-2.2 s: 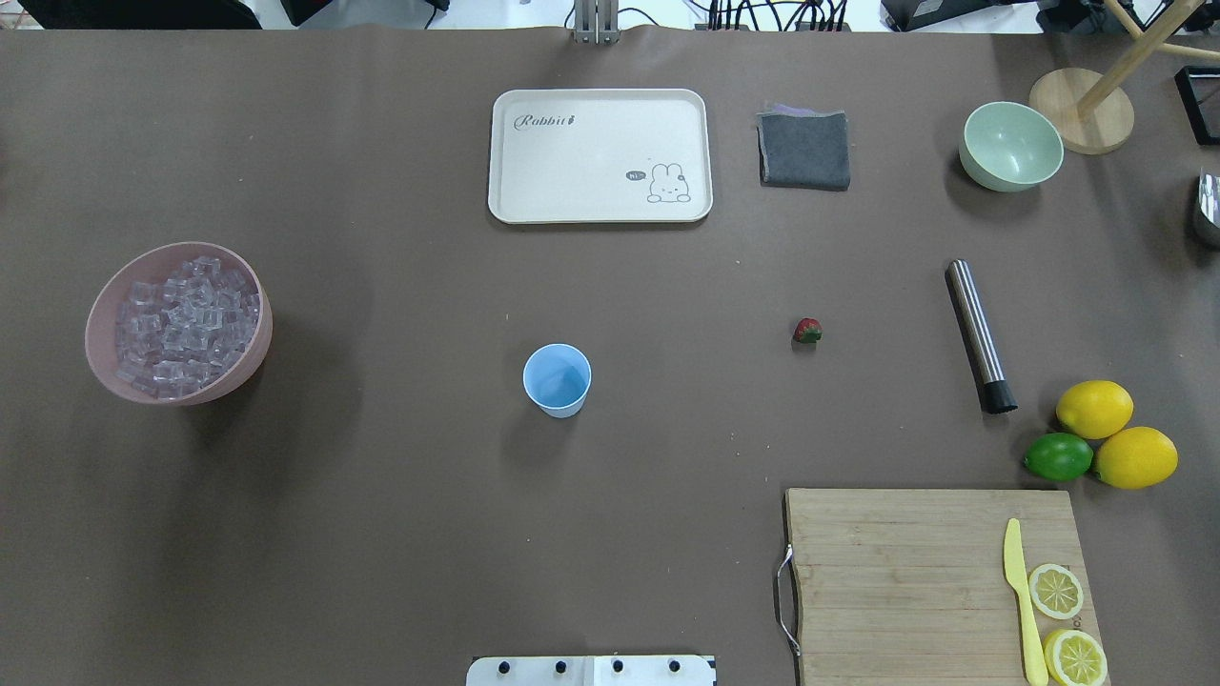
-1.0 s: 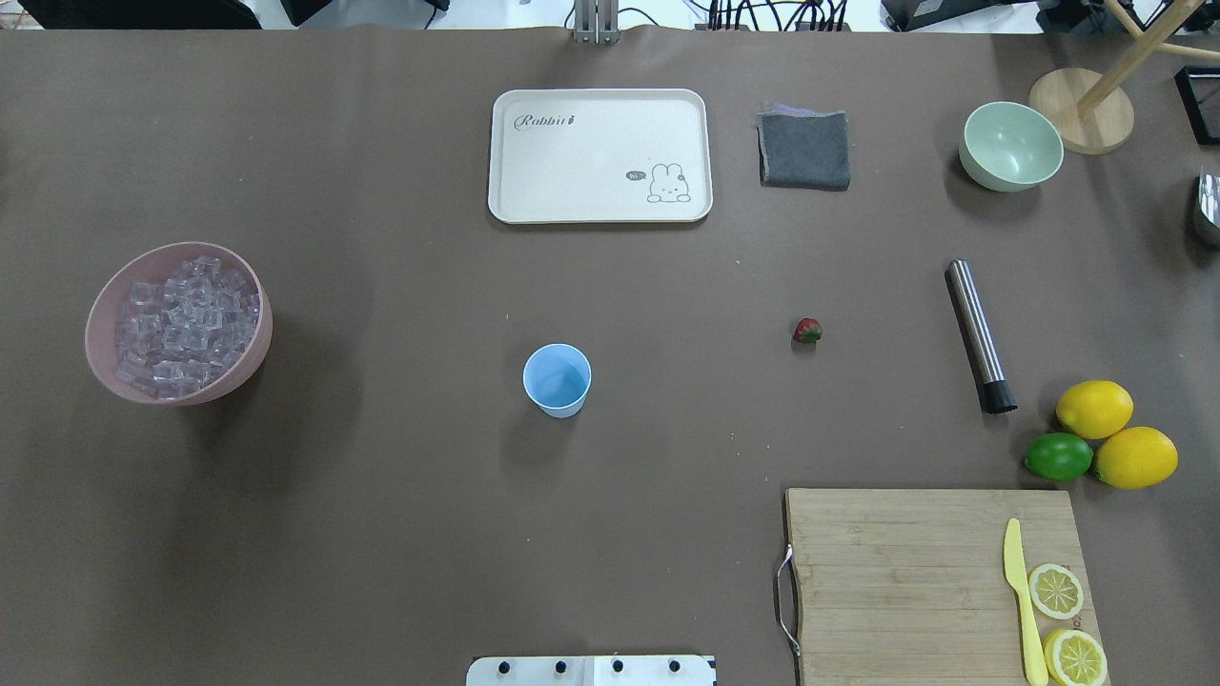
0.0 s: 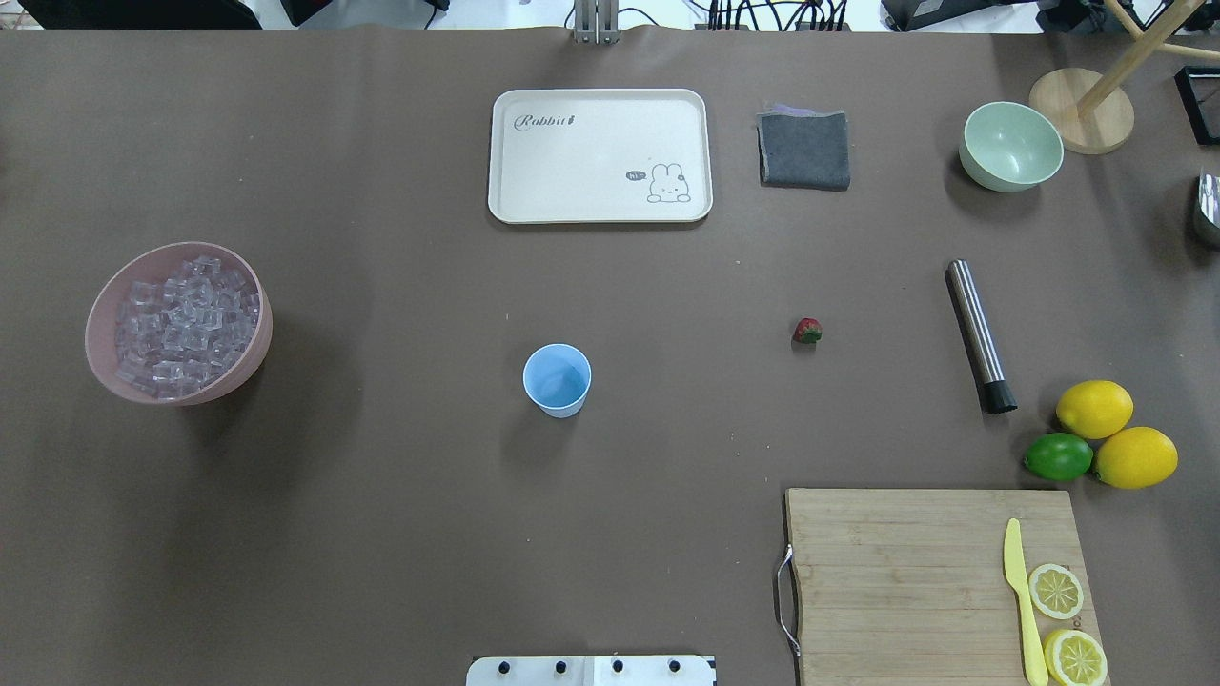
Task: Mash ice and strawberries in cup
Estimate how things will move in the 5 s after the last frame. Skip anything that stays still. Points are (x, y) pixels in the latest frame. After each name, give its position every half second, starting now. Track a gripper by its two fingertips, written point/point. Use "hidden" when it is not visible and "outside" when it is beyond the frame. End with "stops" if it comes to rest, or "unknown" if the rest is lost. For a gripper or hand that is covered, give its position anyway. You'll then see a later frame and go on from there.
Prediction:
robot's left gripper: outside outside outside outside outside outside/(56, 319) (69, 322)/(117, 359) (112, 349)/(149, 377) (135, 351)/(168, 376) (144, 354)/(177, 379) (147, 363)/(179, 386)

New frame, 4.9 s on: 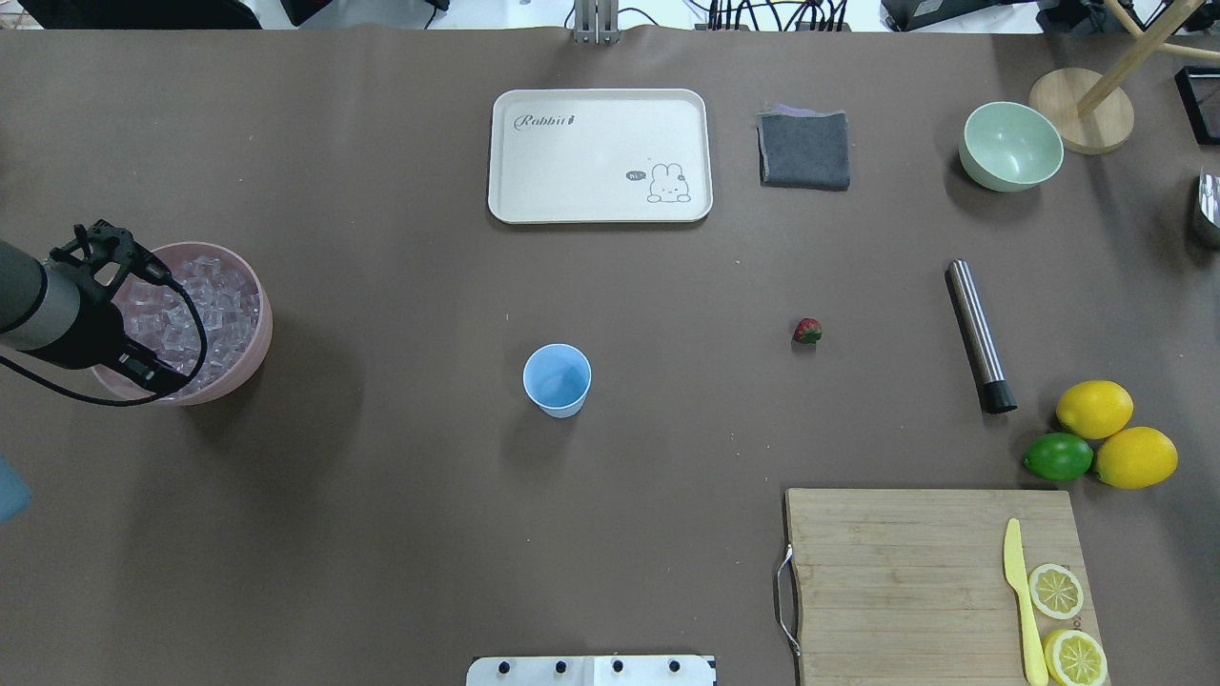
clear ice cube: (175, 377) (174, 385) (168, 375) (225, 353) (338, 326) (453, 320) (531, 360) (553, 389) stops
robot's left gripper: (147, 362)/(179, 386) (149, 366)/(178, 387) (157, 366)/(171, 377) (150, 325)/(166, 335) (291, 283)/(311, 287) (456, 318)/(477, 319) (526, 355)/(548, 357) (513, 357)/(581, 361) (412, 311)/(484, 319) (239, 284)/(307, 302) (130, 310)/(196, 328)

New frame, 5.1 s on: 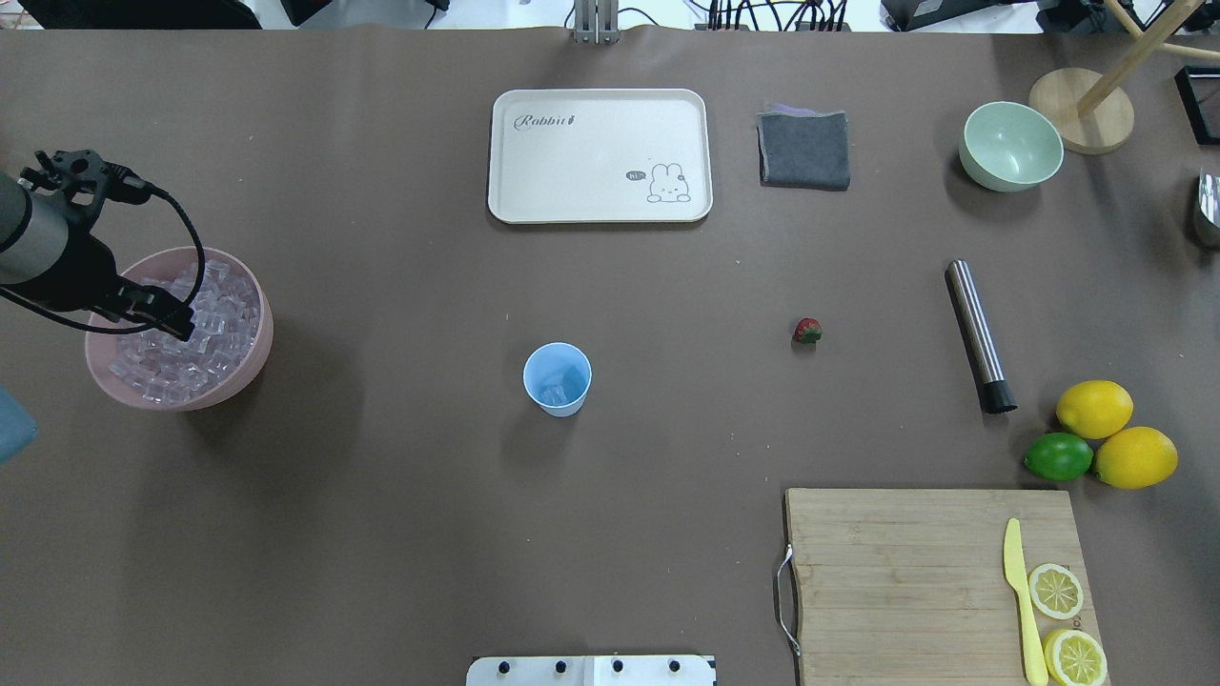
clear ice cube: (137, 375) (137, 375) (137, 375) (137, 375) (131, 382) (131, 381) (130, 366) (179, 321) (317, 304) (501, 335) (567, 366)
robot's left gripper: (123, 313)/(188, 332) (103, 307)/(154, 343) (95, 303)/(140, 348) (113, 331)/(151, 375) (106, 347)/(138, 389) (116, 355)/(137, 381) (122, 351)/(133, 364) (146, 300)/(160, 312) (344, 319)/(361, 326) (500, 359)/(518, 362) (536, 371)/(555, 375)

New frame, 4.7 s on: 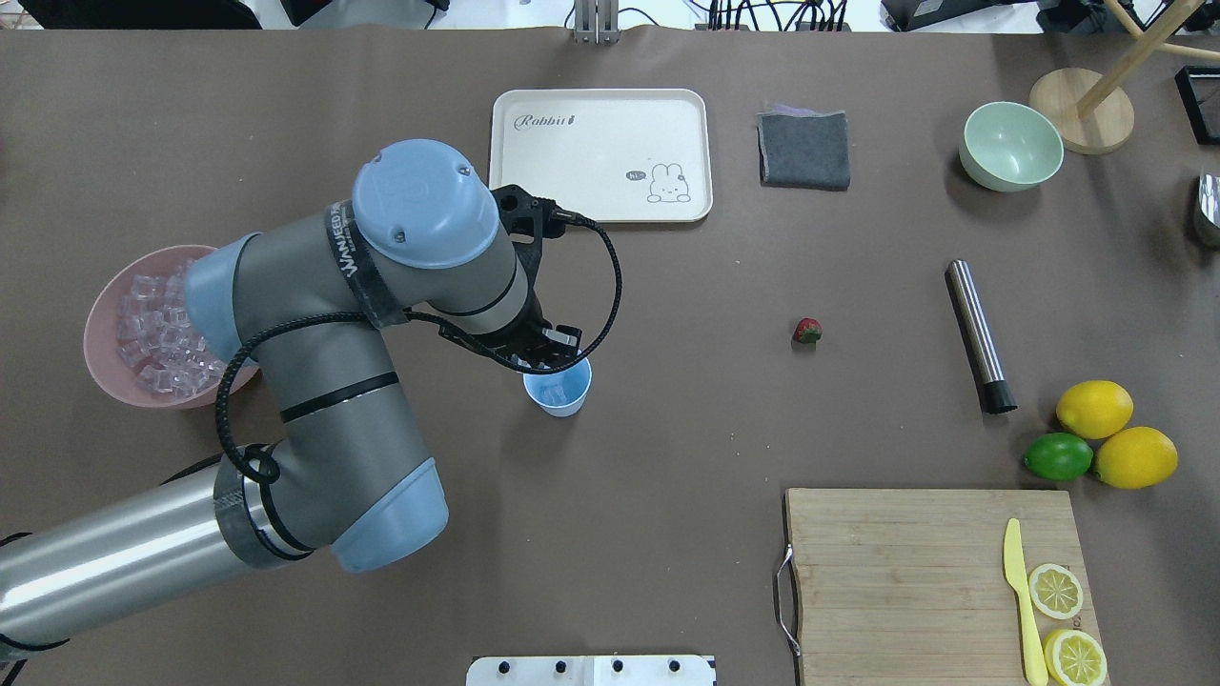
clear ice cube: (562, 349) (566, 371) (557, 381) stops
robot's left gripper: (518, 363)/(537, 367) (541, 371)/(562, 375) (521, 362)/(584, 375) (419, 322)/(486, 334) (260, 287)/(325, 296) (192, 267)/(240, 278) (170, 273)/(214, 283) (167, 284)/(215, 291) (174, 296)/(224, 301) (180, 295)/(228, 301) (199, 291)/(222, 294)

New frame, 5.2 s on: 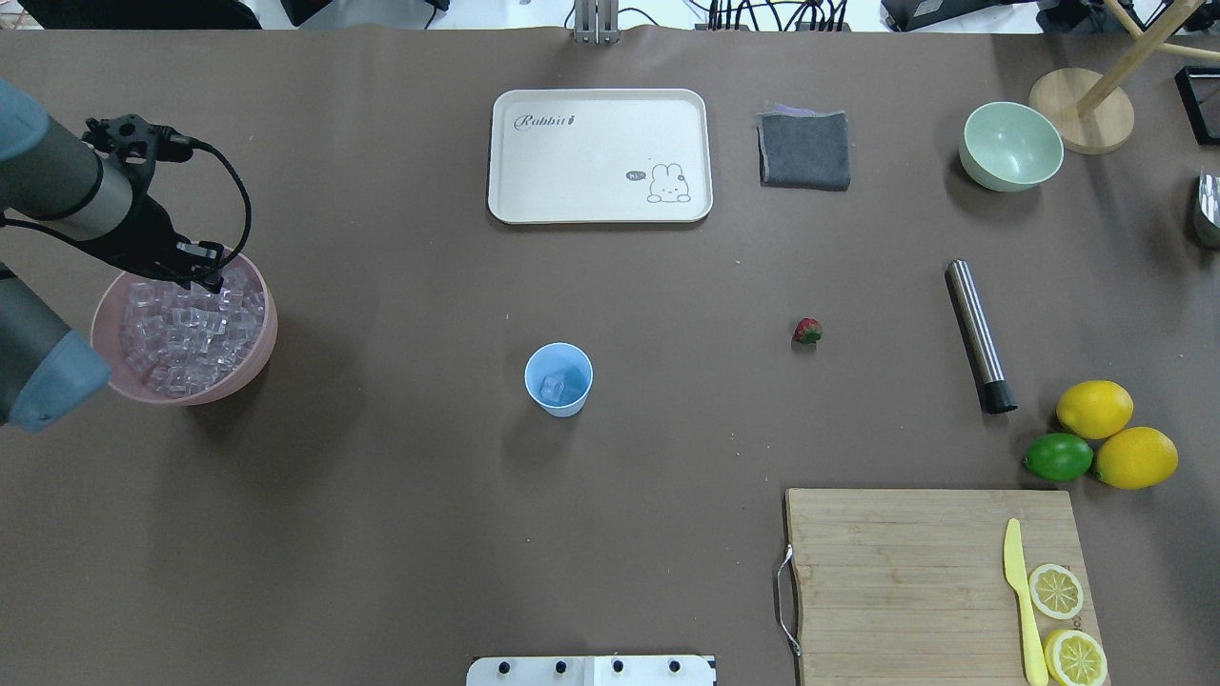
clear ice cube: (204, 288) (230, 258) (417, 309) (488, 338) (527, 361) (553, 375) stops
red strawberry: (806, 332) (806, 332) (806, 332) (806, 332) (806, 332) (806, 332) (806, 332) (806, 332) (799, 327) (761, 312) (658, 317)
robot's left gripper: (193, 280)/(216, 283) (247, 251)/(271, 252) (427, 307)/(451, 303) (529, 366)/(554, 363) (531, 375)/(575, 371) (453, 343)/(529, 338) (317, 311)/(394, 311) (288, 313)/(366, 314) (286, 313)/(364, 315) (236, 288)/(313, 293) (82, 266)/(155, 284)
robot's right gripper: outside outside outside (1206, 293)/outside (1100, 259)/(1159, 247) (879, 296)/(942, 294) (782, 334)/(842, 330) (772, 329)/(823, 324) (786, 331)/(813, 328) (747, 307)/(770, 304) (641, 305)/(667, 304)

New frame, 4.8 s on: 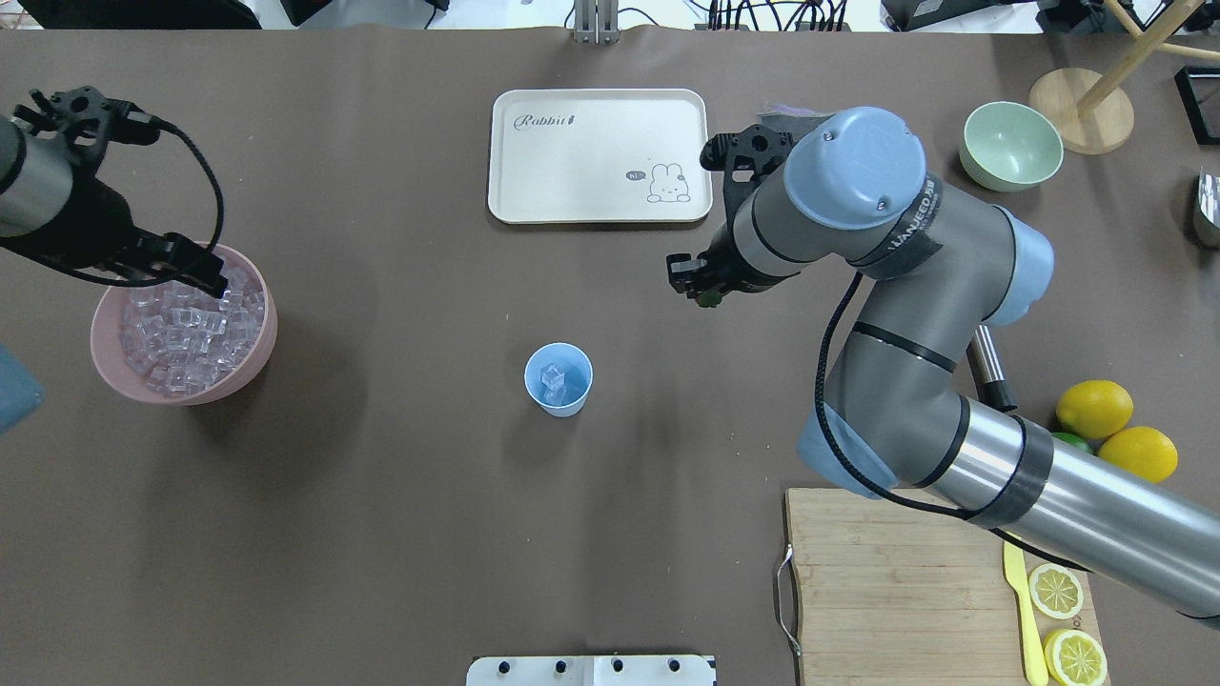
red strawberry: (707, 295) (589, 348) hidden hidden (572, 387) stops
robot's left gripper: (148, 275)/(222, 289) (43, 261)/(115, 278) (34, 262)/(106, 280) (31, 264)/(104, 282) (13, 255)/(85, 272) outside/(56, 273) outside/(58, 269) outside/(65, 259) stops
robot's right gripper: (688, 293)/(713, 291) (581, 340)/(608, 338) (546, 360)/(573, 358) (522, 361)/(581, 359) (589, 309)/(665, 310) (792, 260)/(862, 259) (886, 250)/(954, 247) (927, 261)/(991, 258) (945, 278)/(998, 277) (937, 284)/(982, 284) (939, 291)/(976, 290)

